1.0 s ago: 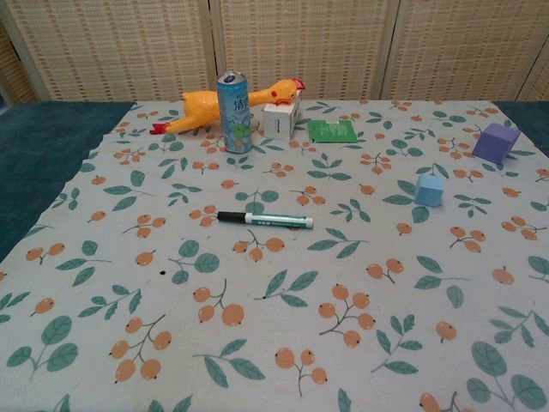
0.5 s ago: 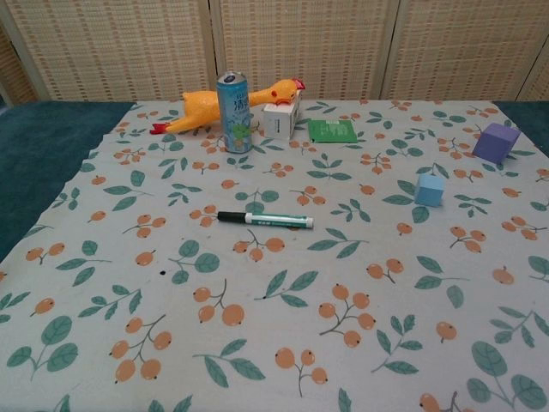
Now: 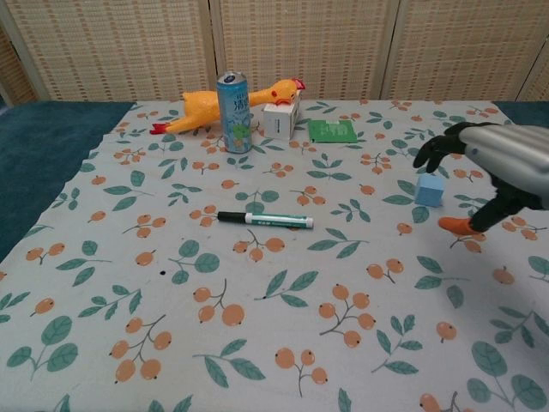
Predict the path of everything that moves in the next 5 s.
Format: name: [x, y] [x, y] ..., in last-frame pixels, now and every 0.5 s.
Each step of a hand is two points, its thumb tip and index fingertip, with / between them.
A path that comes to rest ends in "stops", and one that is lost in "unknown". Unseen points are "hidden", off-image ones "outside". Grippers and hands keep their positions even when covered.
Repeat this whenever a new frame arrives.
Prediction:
green and white marker body: [274, 221] [274, 221] [274, 221] [273, 223] [272, 225] [269, 219] [284, 193] [280, 184] [249, 195] [243, 193] [243, 194]
black marker cap: [232, 217] [232, 217] [232, 217] [231, 219] [231, 226] [228, 223] [238, 192] [233, 183] [201, 196] [194, 191] [194, 193]
left robot hand: outside outside outside outside outside outside outside [75, 202]/[116, 150] [126, 200]/[150, 165] [141, 204]/[163, 173] [151, 205]/[163, 185]
right robot hand: [441, 222]/[416, 166] [303, 229]/[287, 194] [277, 230]/[265, 206] [275, 230]/[267, 212] [278, 232]/[269, 217] [276, 227]/[268, 213] [288, 202]/[282, 186] [285, 193]/[278, 178] [254, 204]/[248, 188] [246, 201]/[242, 187] [246, 204]/[241, 188]

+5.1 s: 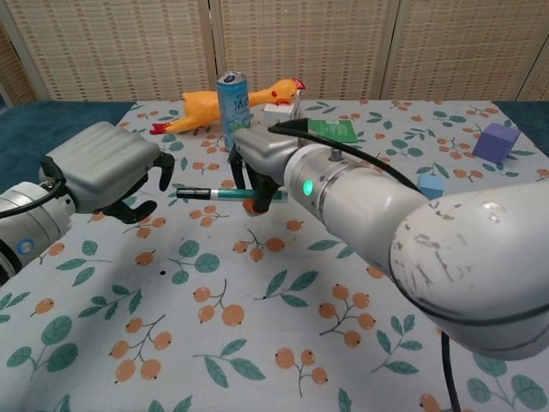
green and white marker body: [243, 195] [232, 199] [227, 201] [225, 202] [224, 203] [226, 202] [226, 198] [229, 196] [245, 202] [267, 222] [272, 235]
black marker cap: [194, 193] [183, 198] [178, 199] [176, 200] [175, 200] [179, 196] [178, 198] [179, 187] [166, 192] [158, 214] [166, 233]
left robot hand: [154, 205]/[163, 188] [162, 207]/[172, 190] [167, 208]/[178, 192] [171, 208]/[179, 193] [171, 207]/[178, 194] [175, 204]/[182, 191] [175, 206]/[181, 192] [174, 194]/[179, 180] [161, 198]/[166, 186] [148, 216]/[159, 199] [148, 229]/[167, 205]
right robot hand: [246, 204]/[241, 189] [236, 208]/[231, 192] [231, 210]/[226, 194] [229, 212]/[225, 195] [228, 214]/[223, 197] [231, 213]/[225, 196] [231, 208]/[225, 192] [233, 207]/[229, 190] [250, 212]/[245, 196] [277, 228]/[261, 195] [287, 234]/[256, 178]

